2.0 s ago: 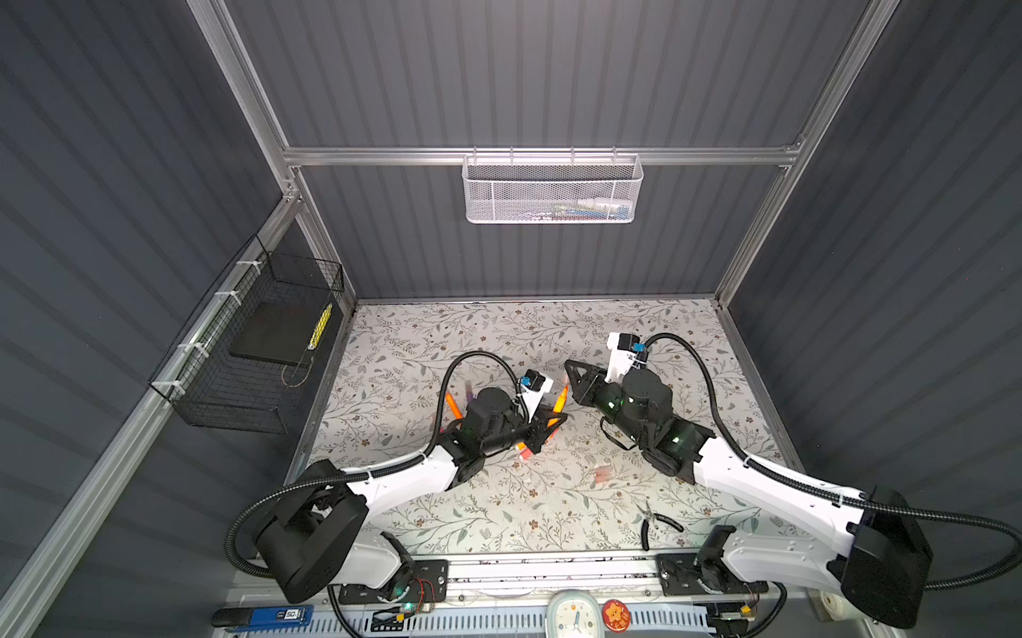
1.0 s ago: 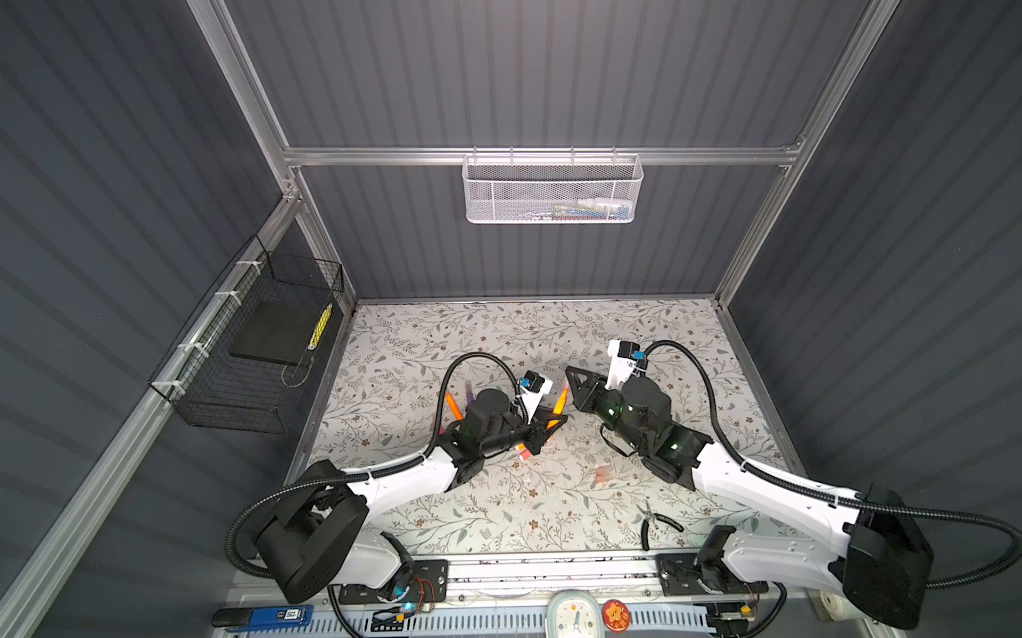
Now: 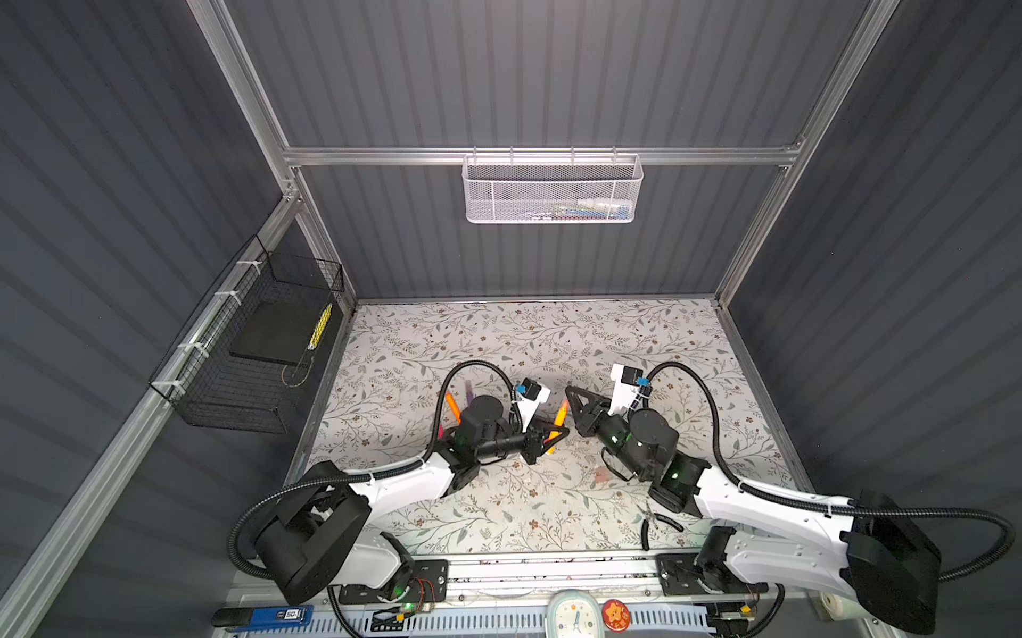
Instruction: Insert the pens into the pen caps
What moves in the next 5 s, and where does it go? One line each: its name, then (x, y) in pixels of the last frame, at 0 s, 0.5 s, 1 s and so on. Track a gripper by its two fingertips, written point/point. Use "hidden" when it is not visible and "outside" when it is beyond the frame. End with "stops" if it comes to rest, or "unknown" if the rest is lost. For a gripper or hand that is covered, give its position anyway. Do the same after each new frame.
robot's right gripper: (566, 389)/(570, 389) (567, 397)/(580, 398) (573, 401)/(589, 402) (573, 366)/(585, 368) (555, 370)/(563, 370) (555, 379)/(564, 379) (555, 385)/(559, 384) (551, 393)/(555, 391) (557, 396)/(560, 394) (558, 396)/(561, 393) (547, 404)/(550, 401)

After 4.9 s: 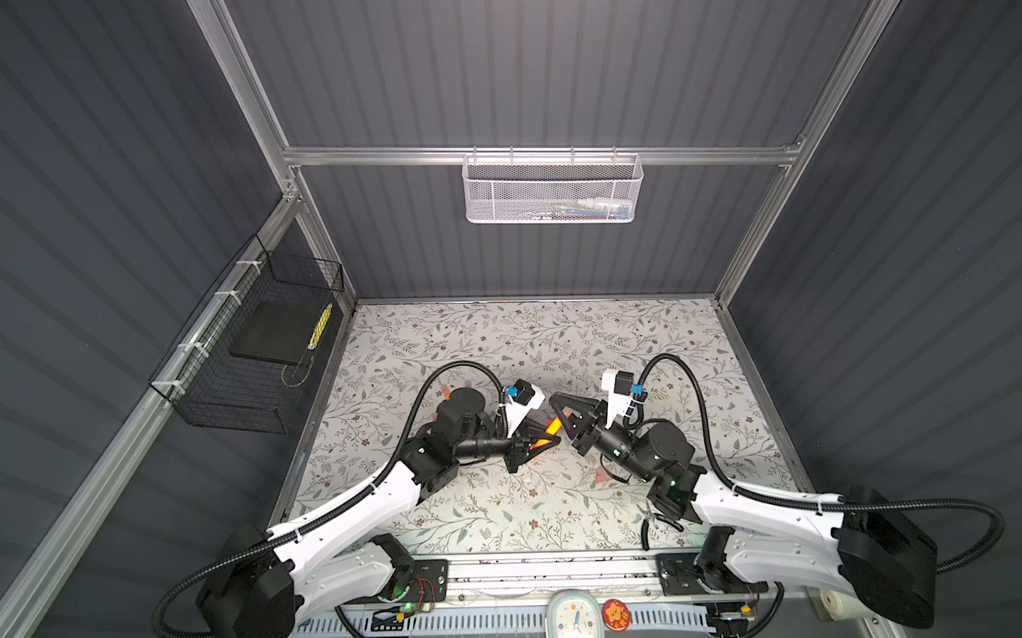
orange pen with translucent cap: (551, 429) hidden hidden hidden hidden hidden hidden (493, 421) stops
robot's left gripper: (554, 430)/(557, 435) (538, 406)/(542, 409) (500, 419)/(506, 420) (490, 426)/(495, 426) (484, 423)/(501, 424) (491, 411)/(513, 415) (524, 435)/(542, 444) (531, 442)/(548, 452) (528, 446)/(543, 457) (536, 448)/(540, 452) (563, 408)/(568, 411)
robot's right gripper: (548, 403)/(551, 400) (540, 422)/(556, 409) (594, 415)/(617, 415) (579, 398)/(599, 397) (577, 389)/(600, 392) (607, 399)/(639, 408) (609, 403)/(637, 414) (607, 404)/(634, 414) (604, 406)/(632, 416) (603, 407)/(631, 417) (616, 404)/(641, 416)

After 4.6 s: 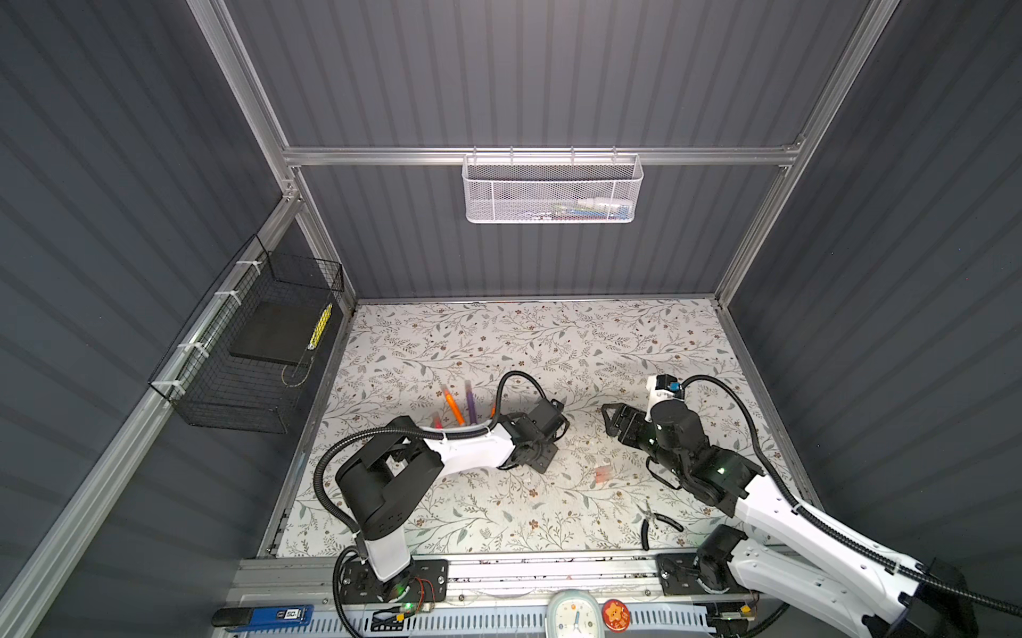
pink pen: hidden hidden (570, 407) (575, 417) (584, 435) (588, 443) (588, 440) (589, 435) (588, 435) (556, 408) (553, 402)
robot's left gripper: (536, 448)/(541, 451) (561, 403)/(567, 406) (561, 415)/(566, 419) (573, 419)/(577, 422) (590, 440)/(594, 445) (596, 442)/(600, 447) (595, 441)/(599, 446) (594, 438)/(602, 447) (596, 439)/(600, 444) (539, 406)/(545, 408) (557, 409)/(562, 412)
robot's right gripper: (603, 407)/(631, 416) (617, 405)/(642, 416) (586, 417)/(610, 423) (583, 416)/(605, 421) (591, 412)/(607, 418) (594, 414)/(607, 419) (594, 417)/(599, 419) (588, 417)/(593, 418) (583, 414)/(593, 417) (586, 426)/(605, 432) (592, 475)/(616, 477)

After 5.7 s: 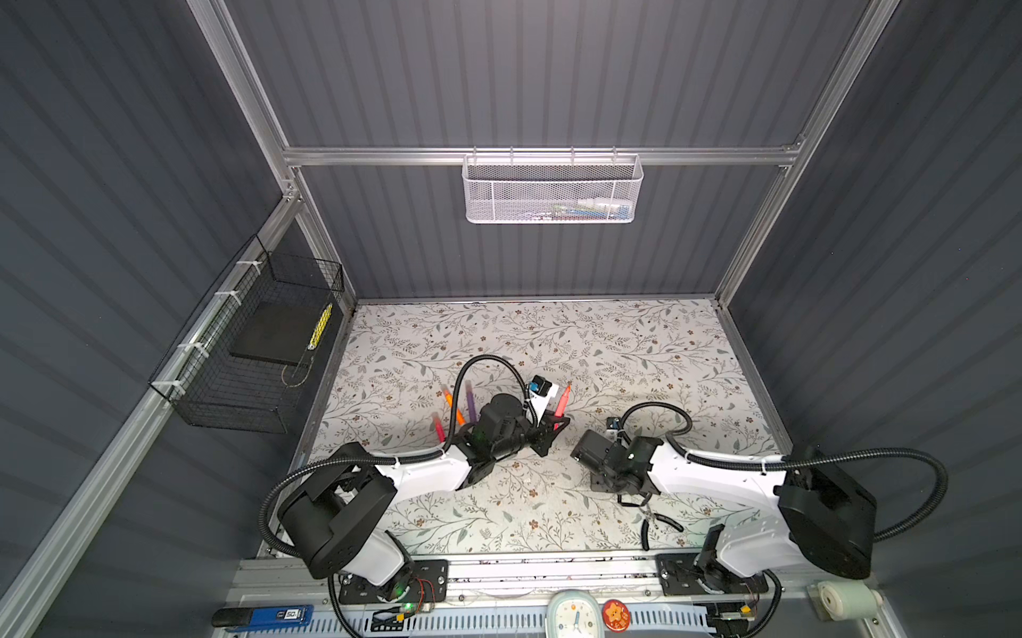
pink pen: (560, 405) (562, 407) (564, 408) (565, 408) (572, 415) (579, 421) (590, 440) (594, 462) stops
robot's left gripper: (564, 417)/(568, 421) (566, 418)/(570, 421) (567, 419)/(572, 422) (569, 418)/(573, 422) (570, 418)/(574, 421) (574, 418)/(578, 421) (601, 468)/(606, 471) (596, 484)/(601, 488) (589, 477)/(594, 481) stops
robot's right gripper: (598, 474)/(620, 476) (606, 478)/(621, 479) (609, 475)/(621, 476) (607, 471)/(615, 472) (618, 474)/(624, 475) (622, 435)/(627, 437) (622, 414)/(626, 417) (617, 410)/(620, 413) (608, 414)/(611, 416) (601, 415)/(603, 417) (598, 419)/(601, 421)

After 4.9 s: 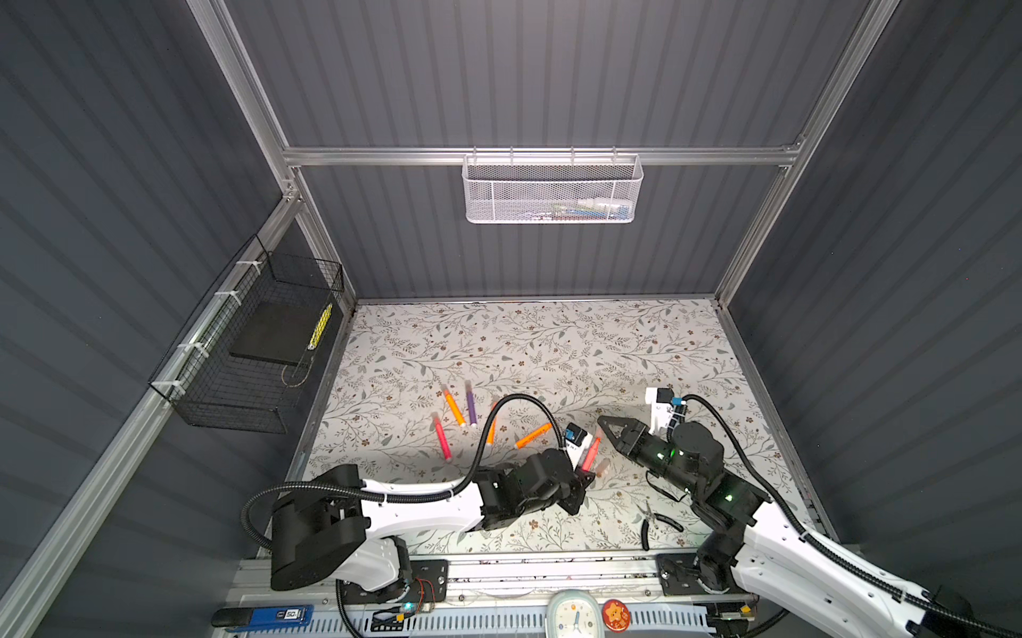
translucent pink pen cap: (600, 427) (600, 423) (604, 424) (599, 431) (599, 435) (599, 439) (598, 442) (597, 445) (597, 448) hidden hidden
robot's left gripper: (588, 473)/(594, 477) (594, 466)/(599, 469) (599, 466)/(604, 468) (600, 461)/(604, 464) (593, 451)/(598, 454) (585, 477)/(589, 481) (585, 480)/(590, 485) (585, 481)/(590, 486) (586, 477)/(591, 482) (569, 469)/(574, 473) (561, 463)/(565, 467)
robot's right gripper: (599, 419)/(602, 421) (599, 416)/(601, 417) (601, 416)/(603, 417) (595, 422)/(598, 423) (593, 429)/(600, 429) (594, 427)/(601, 428) (590, 427)/(596, 429) (589, 433)/(593, 434) (588, 436)/(591, 437) (576, 434)/(580, 435) (566, 429)/(570, 430)

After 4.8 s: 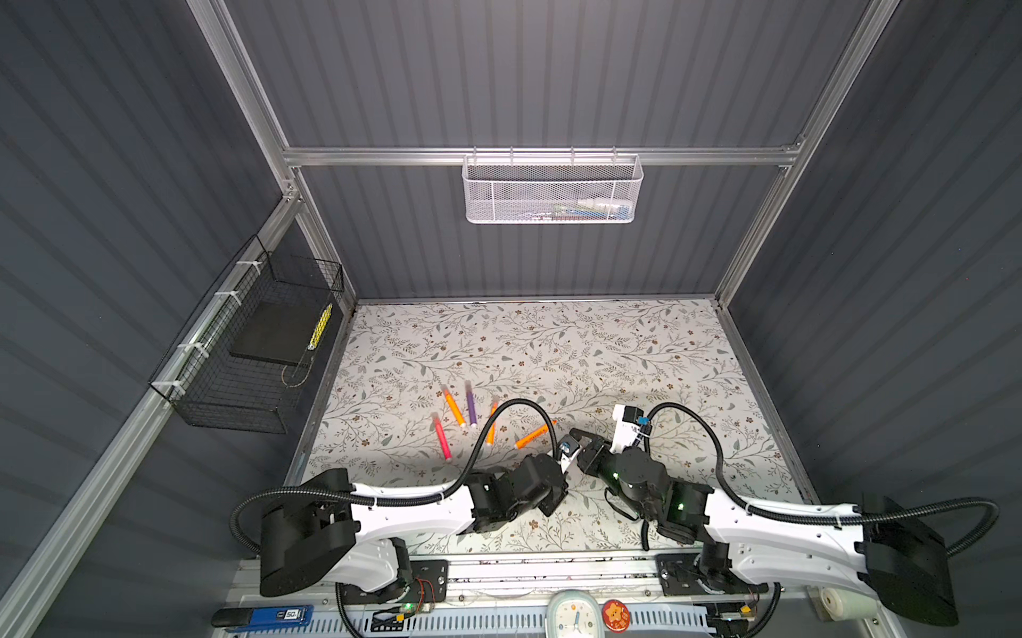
pink pen: hidden (559, 461) (548, 466) (540, 440) (532, 415) (521, 410) hidden hidden hidden hidden (503, 413)
translucent pink pen cap: hidden hidden hidden hidden (540, 397) (524, 394) hidden hidden hidden hidden (505, 399)
robot's left gripper: (559, 464)/(564, 469) (560, 465)/(565, 469) (548, 464)/(552, 469) (548, 468)/(552, 473) (534, 422)/(540, 426) (503, 419)/(509, 420) (499, 426)/(504, 426) (497, 423)/(508, 424) (496, 414)/(516, 417) (517, 427)/(537, 433) (525, 440)/(537, 444)
robot's right gripper: (569, 433)/(573, 435) (561, 428)/(564, 429) (552, 433)/(555, 435) (558, 441)/(561, 444) (554, 464)/(569, 469) (587, 465)/(606, 473) stops

